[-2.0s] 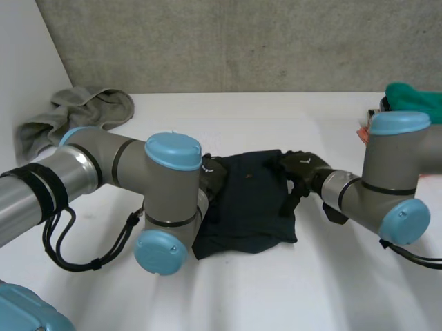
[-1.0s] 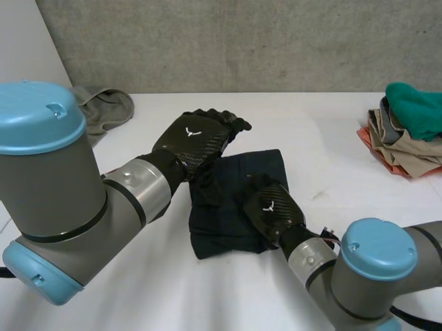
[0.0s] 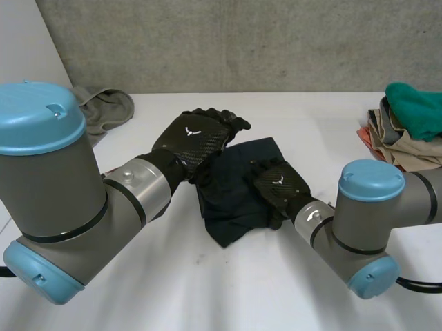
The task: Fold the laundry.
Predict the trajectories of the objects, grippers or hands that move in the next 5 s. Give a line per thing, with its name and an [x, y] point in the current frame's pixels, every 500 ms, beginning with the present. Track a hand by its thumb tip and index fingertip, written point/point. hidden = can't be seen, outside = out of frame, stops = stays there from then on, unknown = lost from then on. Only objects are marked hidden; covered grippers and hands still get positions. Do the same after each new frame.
dark navy cloth: [243, 189] [243, 189] [242, 179] [353, 80] [404, 65] [413, 99] stops
left robot hand: [218, 202]/[249, 126] [218, 203]/[249, 129] [219, 204]/[250, 131] [233, 191]/[268, 112] [239, 191]/[276, 111] [223, 182]/[256, 105] [142, 105]/[153, 30] [98, 125]/[107, 70] [79, 145]/[88, 112] [82, 145]/[92, 114] [82, 153]/[93, 123]
right robot hand: [274, 227]/[246, 175] [269, 227]/[242, 176] [266, 193]/[247, 165] [367, 97]/[339, 74] outside outside outside outside [325, 214]/[294, 154] stops

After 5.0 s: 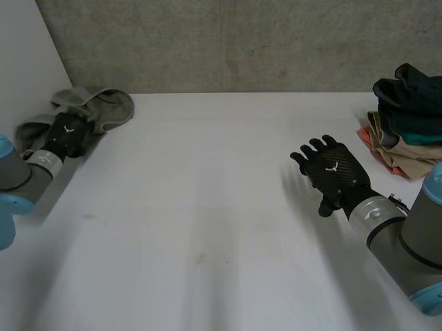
gray terry towel: [75, 121] [75, 121] [75, 121] [75, 121] [75, 121] [74, 135] [73, 139] [82, 141] [178, 204] [205, 220] [211, 214]
left robot hand: [82, 153]/[93, 123] [81, 154]/[90, 123] [78, 151]/[88, 119] [74, 147]/[84, 114] [66, 142]/[80, 109] [69, 150]/[83, 104] [80, 161]/[94, 117] [108, 141]/[125, 119] [224, 236]/[264, 188] [182, 241]/[211, 196] [115, 212]/[127, 176]
right robot hand: [323, 214]/[291, 156] [323, 217]/[291, 159] [323, 218]/[291, 161] [323, 219]/[291, 162] [324, 219]/[291, 162] [324, 220]/[291, 163] [323, 221]/[291, 164] [327, 215]/[296, 156] [338, 204]/[309, 143] [289, 197]/[265, 160] [246, 189]/[227, 174]
human hand on the left: outside outside outside outside [113, 109]/[108, 128] [101, 147]/[105, 165] outside outside outside outside outside

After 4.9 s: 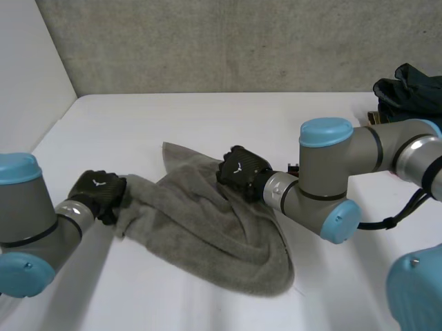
gray terry towel: [209, 219] [222, 192] [236, 165] [249, 150] [261, 142] [273, 114] [260, 155] [248, 196] [249, 206] [255, 209] [261, 211]
left robot hand: [113, 221]/[124, 186] [126, 177]/[136, 136] [138, 133]/[147, 86] [153, 145]/[163, 96] [169, 196]/[183, 146] [226, 214]/[233, 172] [204, 200]/[215, 152] [182, 185]/[197, 132] [180, 204]/[191, 156] [183, 232]/[188, 190] [165, 217]/[170, 185]
right robot hand: [238, 193]/[219, 179] [276, 171]/[261, 152] [314, 149]/[303, 125] [327, 122]/[315, 92] [324, 92]/[306, 56] [303, 47]/[285, 10] [319, 105]/[301, 61] [336, 164]/[317, 111] [336, 177]/[319, 138] [331, 179]/[318, 159] [362, 178]/[345, 161]

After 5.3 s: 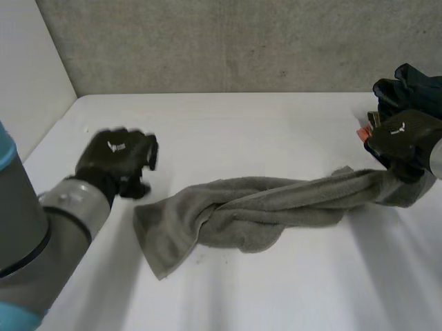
gray terry towel: [266, 212] [275, 213] [276, 215] [263, 145] [254, 90] [240, 173] [228, 180] [236, 175] [245, 163] [242, 161] [233, 168]
left robot hand: [146, 190]/[153, 167] [182, 250]/[195, 201] [172, 224]/[181, 193] [130, 136]/[140, 116] [128, 86]/[135, 69] [130, 203]/[139, 171] [115, 228]/[124, 184] [91, 210]/[102, 181] [97, 148]/[107, 126] [119, 142]/[127, 121] [126, 183]/[137, 162]
right robot hand: [394, 176]/[373, 154] [384, 183]/[366, 161] [392, 202]/[369, 180] [410, 126]/[385, 114] [383, 75]/[369, 66] [353, 196]/[337, 171] [361, 209]/[343, 181] [395, 195]/[371, 168] [395, 144]/[378, 119] [367, 145]/[355, 122] [347, 192]/[330, 171]

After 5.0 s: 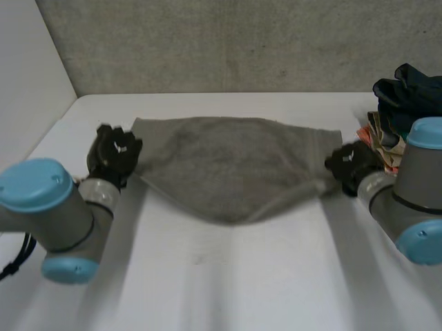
gray terry towel: [233, 168] [243, 174] [243, 177] [250, 207] [261, 205] [265, 195] [264, 197] [288, 203] [263, 205] [236, 205] [221, 205]
left robot hand: [126, 183]/[137, 162] [122, 185]/[133, 160] [113, 189]/[124, 166] [95, 242]/[113, 218] [132, 212]/[147, 190] [152, 170]/[168, 128] [151, 186]/[171, 126] [149, 195]/[168, 131] [136, 193]/[154, 125] [149, 192]/[169, 123] [143, 187]/[159, 116]
right robot hand: [347, 192]/[330, 171] [368, 209]/[347, 166] [369, 212]/[354, 195] [414, 247]/[388, 226] [399, 205]/[381, 182] [388, 182]/[370, 140] [396, 210]/[378, 176] outside [181, 228]/[157, 200] [259, 229]/[239, 203] [235, 233]/[212, 204]

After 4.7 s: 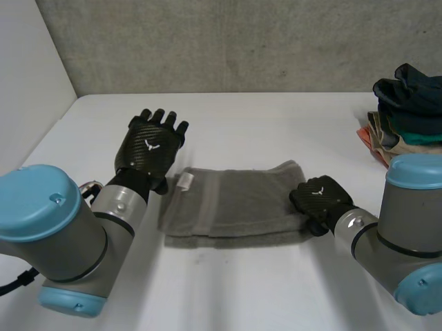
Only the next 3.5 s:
gray terry towel: [236, 205] [211, 205] [213, 208] [211, 209] [209, 209] [209, 208] [287, 125] [366, 42]
left robot hand: [163, 192]/[185, 123] [129, 183]/[142, 111] [185, 210]/[198, 147] [175, 223]/[188, 158] [197, 173]/[225, 98] [199, 182]/[227, 109] [205, 176]/[235, 98] [211, 169]/[244, 87]
right robot hand: [311, 230]/[294, 205] [185, 236]/[157, 203] [229, 223]/[208, 171] [256, 209]/[230, 154] [232, 257]/[197, 200] [230, 248]/[199, 197] [305, 152]/[269, 128] [381, 56]/[338, 60]

